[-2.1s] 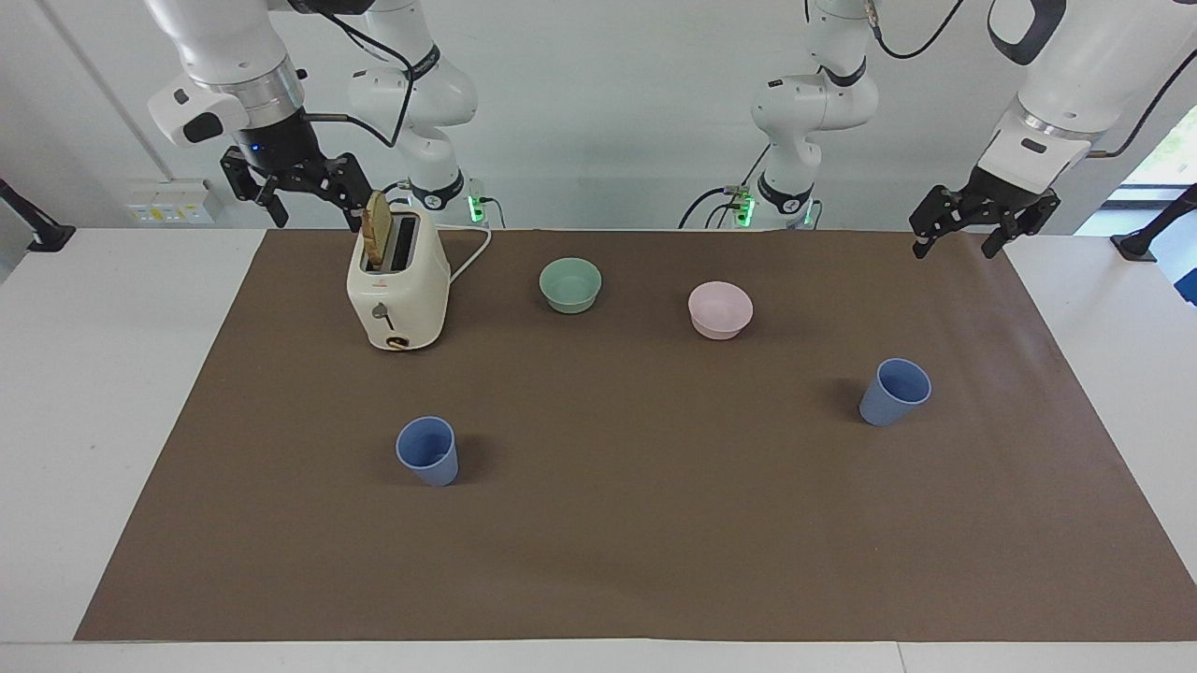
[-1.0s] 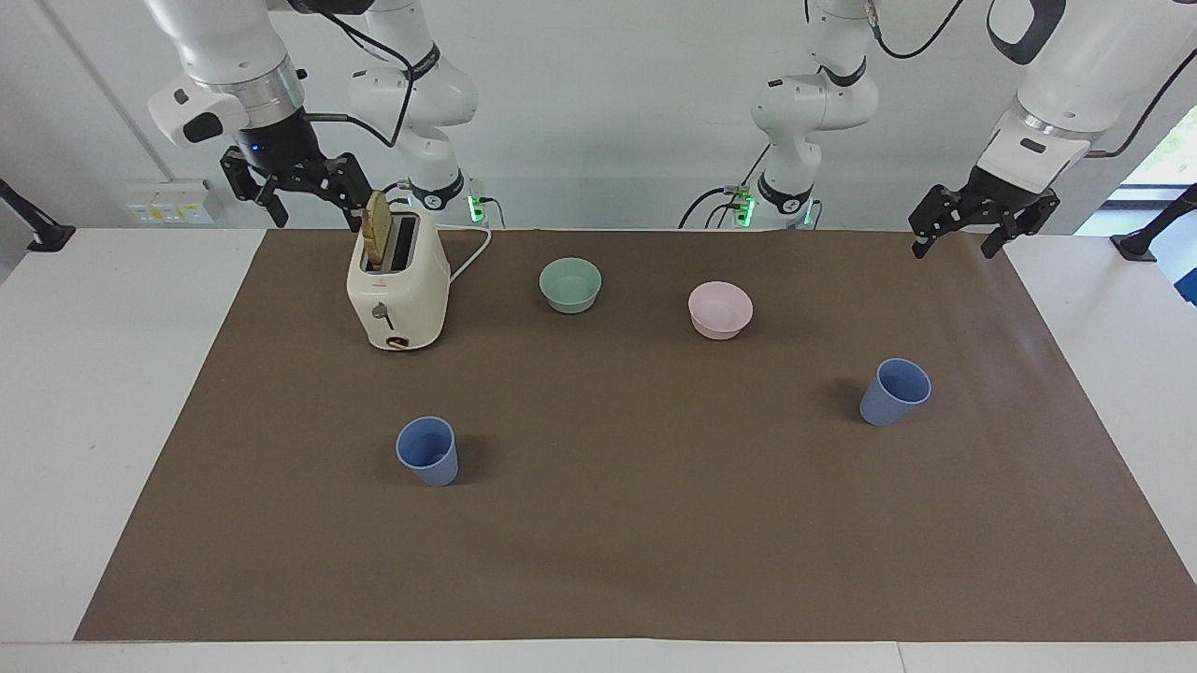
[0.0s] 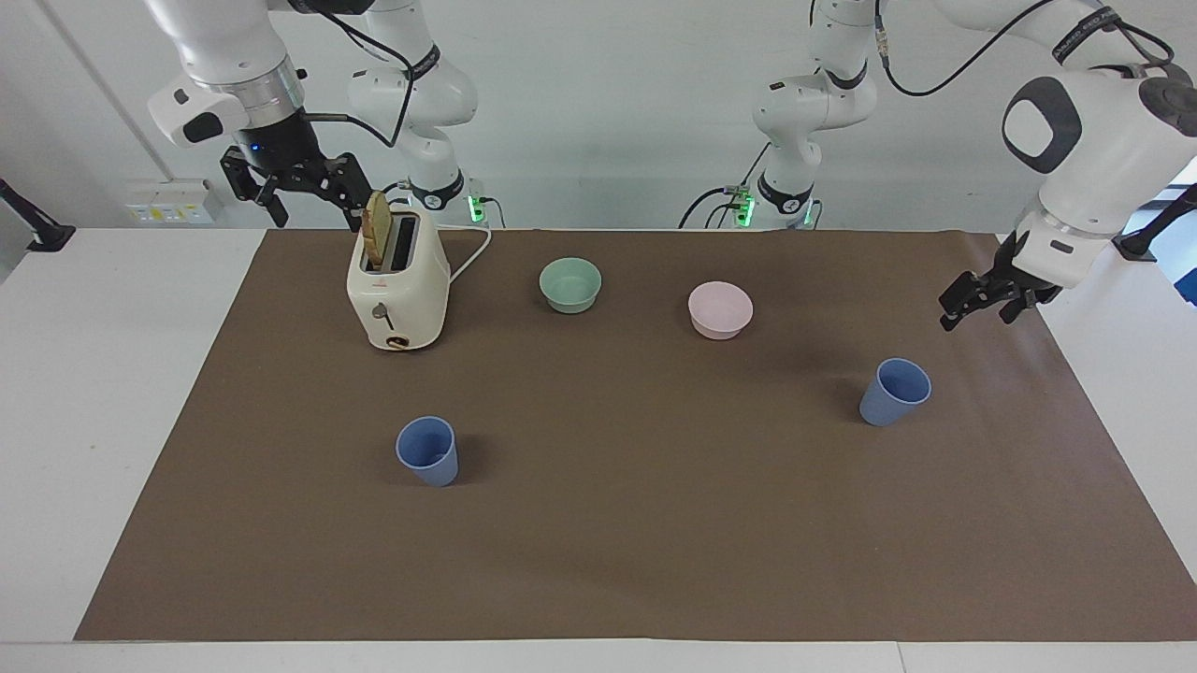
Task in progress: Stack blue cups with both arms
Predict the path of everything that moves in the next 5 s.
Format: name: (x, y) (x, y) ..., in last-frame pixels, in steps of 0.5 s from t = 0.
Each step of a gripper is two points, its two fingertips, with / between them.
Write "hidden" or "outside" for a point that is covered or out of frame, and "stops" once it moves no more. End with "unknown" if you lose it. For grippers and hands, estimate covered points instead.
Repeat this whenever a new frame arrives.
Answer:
blue plastic cup: (896, 391) (896, 391) (896, 391) (901, 391) (877, 386) (778, 385) (687, 396) (668, 398) (659, 398) stops
robot's left gripper: (950, 326)/(1005, 319) (925, 371)/(971, 361) (902, 387)/(943, 374) (915, 386)/(920, 385) (933, 376)/(935, 375) (804, 374)/(806, 373) (704, 390)/(705, 389) (680, 390)/(682, 389) (676, 393)/(679, 393) (668, 394)/(671, 393) (695, 394)/(736, 380)

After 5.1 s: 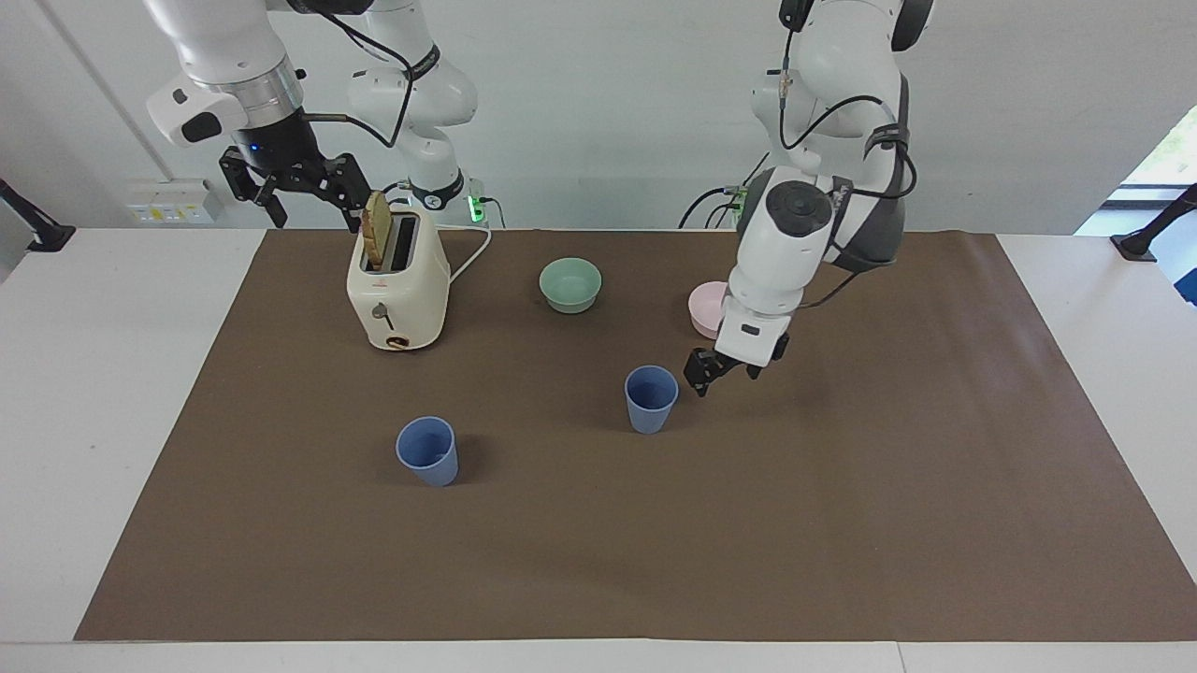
blue plastic cup: (428, 451) (428, 451) (428, 451) (428, 451) (428, 451) (428, 451) (428, 451) (428, 451) (427, 449) (440, 433) (513, 387)
robot's left gripper: (706, 393)/(752, 377) (821, 356)/(875, 346) (875, 330)/(933, 324) (899, 287)/(959, 284) (918, 247)/(981, 244) (918, 234)/(982, 232) stops
robot's right gripper: (285, 223)/(354, 228) (284, 226)/(353, 231) (293, 262)/(363, 266) (306, 320)/(373, 323) (329, 386)/(393, 388) (352, 416)/(412, 417) (364, 434)/(422, 435) (375, 443)/(422, 443) (400, 445)/(403, 445) (412, 424)/(415, 424) (506, 350)/(509, 350)

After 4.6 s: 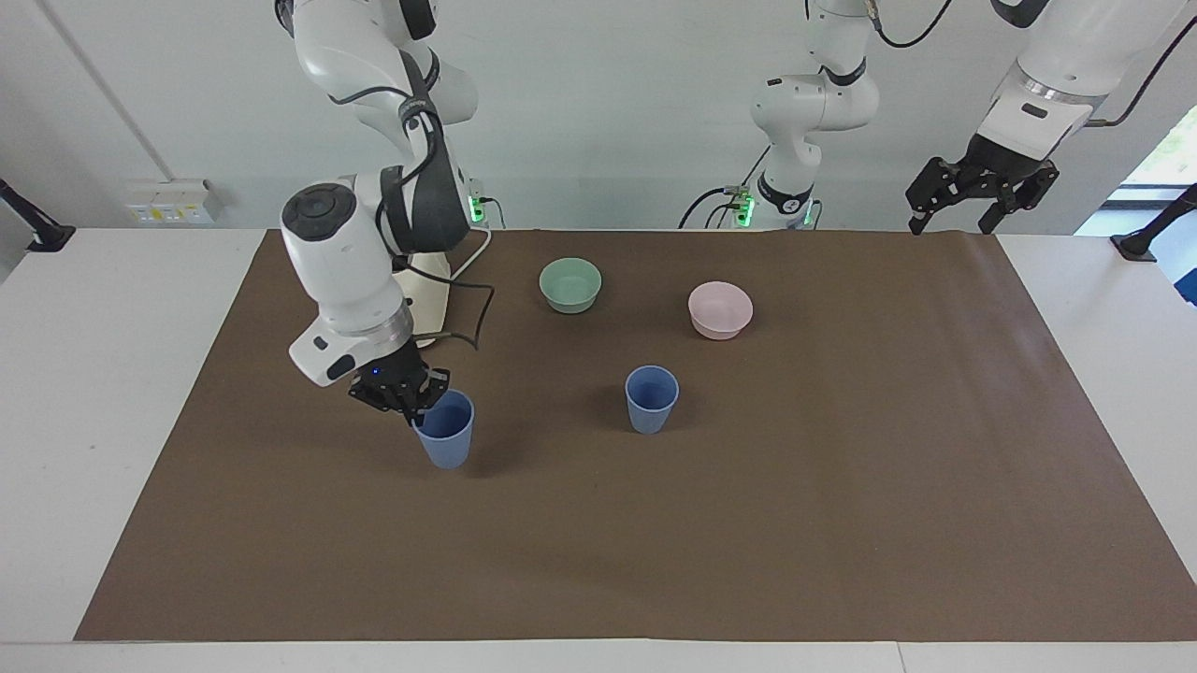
blue plastic cup: (445, 428) (537, 373) (613, 339) (651, 339) (660, 347) (662, 362) (657, 370) (656, 371) (655, 381) (653, 391) (653, 391)
robot's right gripper: (429, 406)/(432, 405) (534, 339)/(537, 339) (585, 324)/(588, 324) (627, 327)/(631, 327) (633, 336)/(636, 336) (634, 350)/(637, 350) (629, 358)/(632, 358) (629, 360)/(632, 361) (622, 366)/(644, 367) (560, 337)/(622, 340) (364, 272)/(430, 277)

